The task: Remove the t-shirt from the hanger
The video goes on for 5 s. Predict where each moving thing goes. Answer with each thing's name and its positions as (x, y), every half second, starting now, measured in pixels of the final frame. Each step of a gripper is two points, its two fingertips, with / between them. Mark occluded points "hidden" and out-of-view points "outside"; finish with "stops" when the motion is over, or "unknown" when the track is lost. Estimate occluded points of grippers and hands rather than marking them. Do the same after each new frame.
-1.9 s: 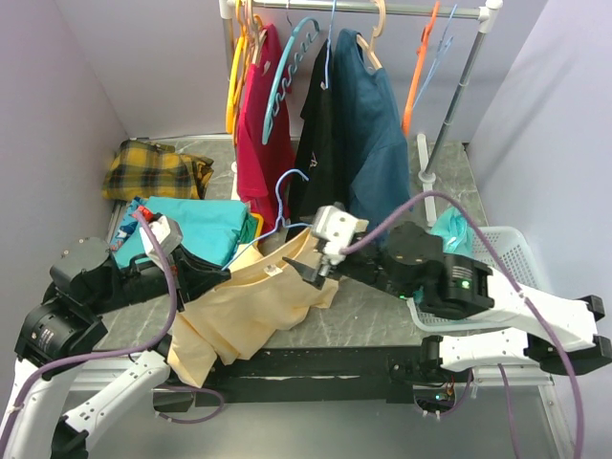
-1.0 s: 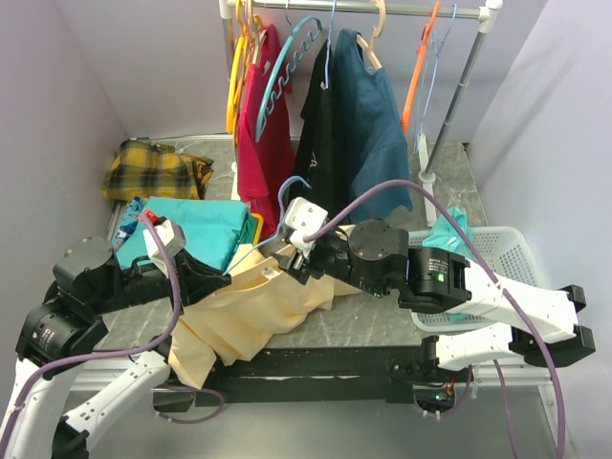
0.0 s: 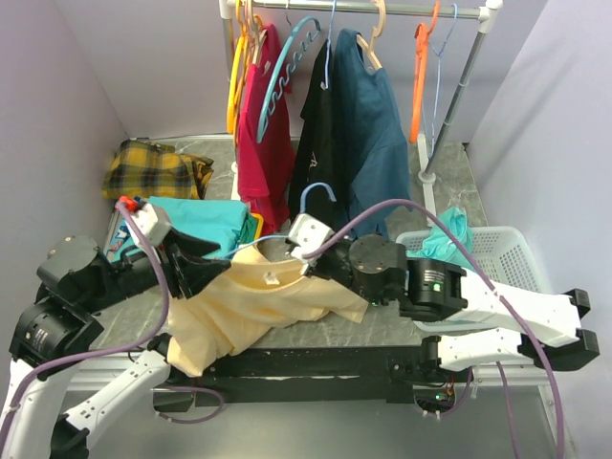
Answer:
pale yellow t-shirt: (251, 303) (290, 276) (294, 276) (294, 275) (272, 272) (285, 285) (293, 300) (292, 310) stops
light blue wire hanger: (292, 251) (325, 236) (325, 238) (324, 241) (330, 255) (338, 229) (328, 219) (305, 245) (305, 281) (304, 303) (294, 294)
robot's left gripper: (220, 243)/(231, 259) (183, 221)/(205, 234) (214, 222)/(222, 226) (223, 225)/(223, 225) (172, 205)/(172, 205) (198, 213)/(198, 213) (243, 233)/(243, 233) (201, 222)/(226, 235) (211, 245)/(226, 282) (244, 274)/(251, 302) (246, 295)/(246, 295)
robot's right gripper: (298, 233)/(298, 233) (348, 217)/(349, 217) (346, 221)/(346, 220) (345, 225)/(345, 225) (357, 253)/(357, 253) (394, 245)/(394, 245) (351, 222)/(351, 222) (336, 227)/(336, 227) (312, 273)/(312, 273) (306, 284)/(306, 284) (304, 282)/(304, 282)

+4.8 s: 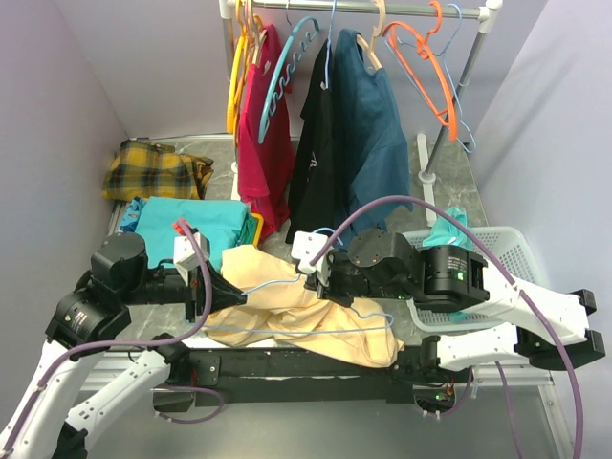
light blue wire hanger: (301, 304) (278, 273) (284, 208) (289, 144) (294, 79) (300, 67) (308, 64) (306, 71) (301, 75) (296, 77) (296, 78)
robot's left gripper: (247, 295)/(247, 295) (234, 277)/(234, 277) (199, 220)/(199, 220) (216, 146)/(216, 146) (274, 93)/(274, 93) (283, 88)/(283, 88) (296, 70)/(296, 70) (295, 89)/(295, 89) (271, 102)/(288, 107) (243, 98)/(279, 107) (199, 179)/(238, 188)
robot's right gripper: (305, 283)/(305, 283) (304, 273)/(317, 243) (348, 240)/(375, 214) (331, 259)/(355, 235) (316, 269)/(338, 246) (309, 282)/(330, 259) (306, 282)/(327, 259) (305, 281)/(327, 259) (303, 286)/(326, 265) (295, 292)/(324, 270) (270, 318)/(297, 293)

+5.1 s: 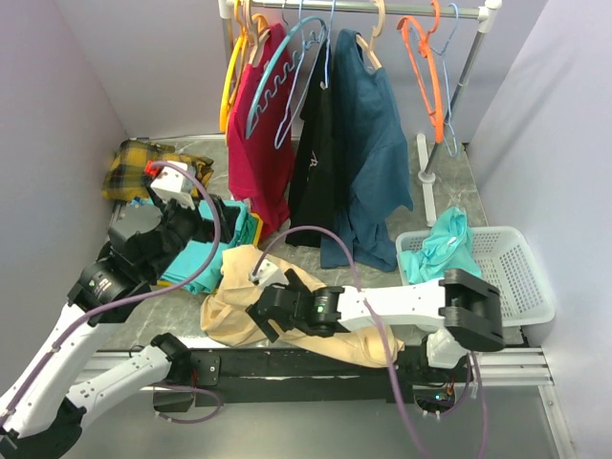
pale yellow t-shirt: (292, 311) (293, 313) (314, 309) (393, 254) (487, 213) (505, 212) (480, 250) (496, 262) (487, 272) (481, 278) (483, 279)
robot's left gripper: (200, 198)/(238, 206) (194, 213)/(231, 219) (190, 217)/(227, 224) (194, 216)/(230, 223) (197, 213)/(234, 219) (200, 211)/(236, 218) (201, 212)/(237, 219) (200, 212)/(236, 220) (196, 215)/(231, 223) stops
robot's right gripper: (267, 322)/(293, 298) (281, 310)/(292, 303) (310, 306)/(311, 305) (410, 228)/(412, 228) (516, 186)/(519, 187) (517, 185)/(520, 187) (499, 232)/(501, 233) (522, 256)/(524, 258) (499, 271)/(500, 273) (484, 266)/(500, 290) (515, 229)/(531, 255)

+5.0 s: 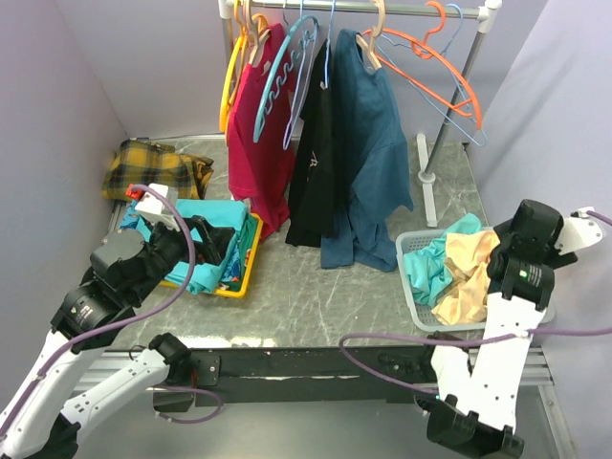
yellow tray of folded clothes: (185, 247) (185, 247) (185, 247) (182, 246) (172, 243) (163, 241) stops
robot's left gripper: (199, 219)/(233, 226) (233, 243)/(263, 249) (260, 265)/(286, 265) (256, 257)/(285, 254) (238, 244)/(265, 236) (231, 233)/(259, 225) (217, 221)/(248, 218) (212, 223)/(244, 222) (212, 225)/(244, 224) (210, 225)/(242, 225) (207, 227)/(239, 227)
robot's right gripper: (516, 229)/(532, 257) (444, 223)/(461, 237) (424, 218)/(443, 231) (441, 215)/(461, 228) (444, 214)/(466, 227) (442, 204)/(465, 215) (391, 118)/(425, 121) (377, 78)/(409, 78) (375, 87)/(389, 86) (375, 92)/(376, 92) (385, 74)/(388, 74)

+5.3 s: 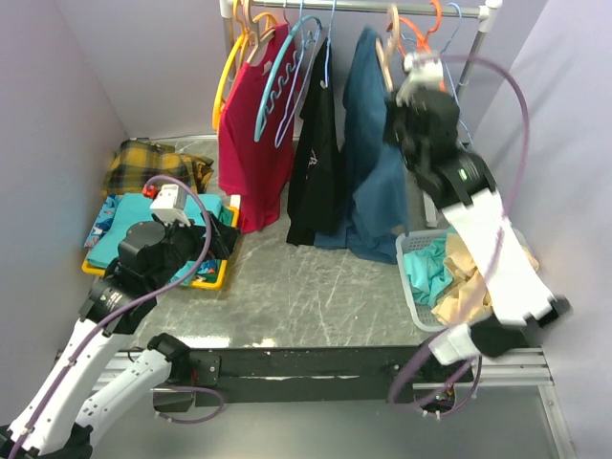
dark blue t-shirt: (371, 164) (374, 218) (372, 266) (351, 287) (326, 288) (302, 292) (283, 300) (268, 304) (257, 301) (247, 297) (245, 294)
beige plastic hanger: (386, 75) (373, 167) (356, 242) (326, 261) (283, 268) (249, 276) (235, 284) (225, 287) (217, 289) (208, 291) (204, 294)
robot's left gripper: (206, 227)/(238, 228) (203, 223)/(235, 227) (197, 221)/(230, 226) (180, 202)/(214, 214) (225, 233)/(245, 264) (242, 247)/(252, 285) (252, 266)/(253, 272) (248, 269)/(248, 270) (230, 263)/(230, 264) (220, 270)/(221, 271) (215, 275)/(215, 276)
robot's right gripper: (390, 115)/(393, 115) (403, 215)/(406, 215) (385, 268)/(387, 266) (374, 273)/(375, 270) (325, 278)/(325, 276) (305, 283)/(306, 280) (295, 285)/(296, 282) (313, 267)/(328, 239) (333, 263)/(356, 242) (327, 248)/(327, 248) (389, 216)/(389, 216)

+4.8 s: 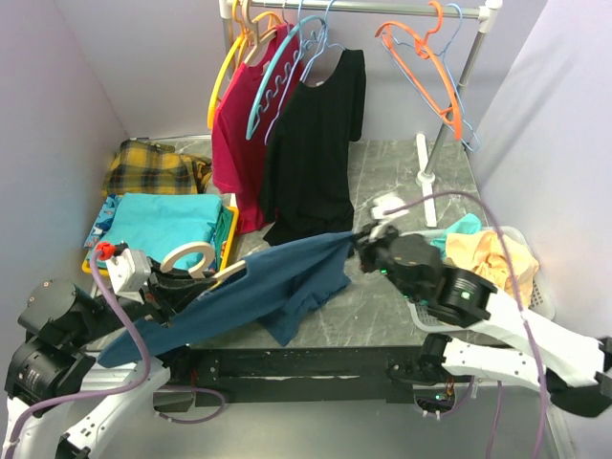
dark blue t-shirt: (242, 296) (249, 293) (245, 296) (236, 307) (236, 307) (238, 306) (242, 304) (234, 309) (235, 308) (239, 311) (240, 312)
beige plastic hanger: (205, 295) (204, 294) (202, 295) (203, 296) (204, 296) (207, 293) (215, 286) (230, 270) (246, 265) (261, 280) (262, 284)
robot's left gripper: (215, 274)/(216, 275) (215, 276)/(215, 277) (214, 280)/(214, 281) (216, 281)/(216, 281) (218, 280)/(218, 281) (219, 279)/(220, 280) (225, 275)/(225, 276) (242, 247)/(242, 248) (258, 246)/(258, 247) (277, 272)/(277, 273) (277, 276)/(277, 277)
robot's right gripper: (353, 233)/(353, 233) (399, 218)/(399, 218) (376, 232)/(376, 232) (338, 252)/(363, 239) (309, 266)/(327, 246) (332, 249)/(332, 249) (352, 237)/(352, 237) (333, 274)/(333, 274) (348, 268)/(365, 252) (323, 270)/(336, 247) (322, 287)/(330, 265)

